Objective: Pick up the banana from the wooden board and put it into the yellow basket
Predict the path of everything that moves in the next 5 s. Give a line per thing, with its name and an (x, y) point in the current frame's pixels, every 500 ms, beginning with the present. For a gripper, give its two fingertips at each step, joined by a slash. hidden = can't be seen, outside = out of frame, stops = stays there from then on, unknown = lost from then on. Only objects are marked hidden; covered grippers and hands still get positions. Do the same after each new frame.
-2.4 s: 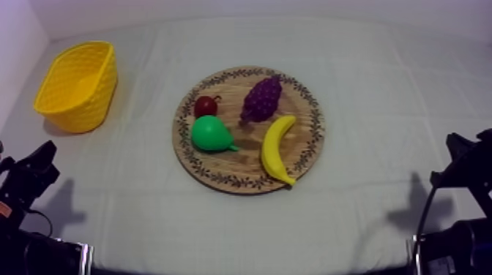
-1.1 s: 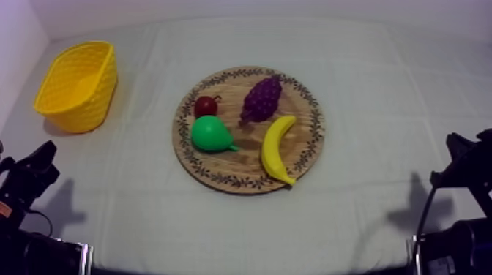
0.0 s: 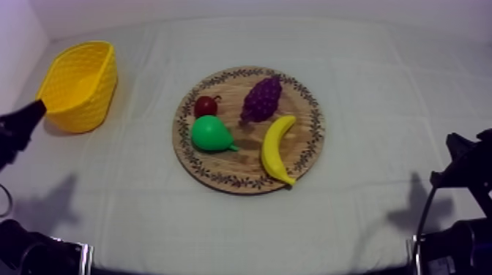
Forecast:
robot's left gripper: (46, 109)/(46, 109) (23, 11)/(24, 9) outside (208, 41)/(213, 40) (236, 95)/(241, 96) (222, 105)/(229, 105) (215, 125)/(240, 124) (214, 129)/(245, 129) (217, 133)/(251, 134) (238, 134)/(270, 136) (256, 140)/(285, 144)

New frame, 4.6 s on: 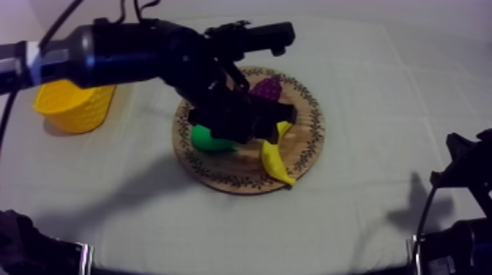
yellow banana: (274, 150) (274, 150) (275, 152) (276, 153) (244, 102) (168, 50) (102, 61) (63, 68) hidden hidden hidden
robot's left gripper: (242, 134)/(273, 137) (257, 142)/(286, 145) (259, 151)/(285, 153) (255, 155)/(277, 158) (243, 109)/(268, 111) (125, 44)/(147, 37) (57, 62)/(74, 53) (52, 87)/(71, 78) (59, 83)/(69, 78) (53, 69)/(53, 69) (34, 105)/(34, 105)

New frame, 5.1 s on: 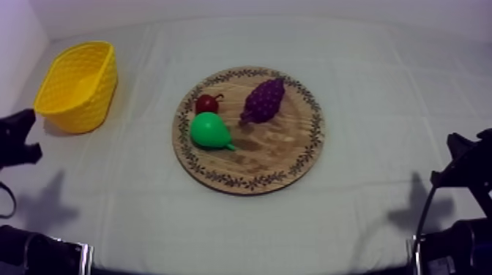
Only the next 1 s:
robot's left gripper: (33, 115)/(33, 115) (44, 143)/(44, 143) (51, 146)/(51, 146)

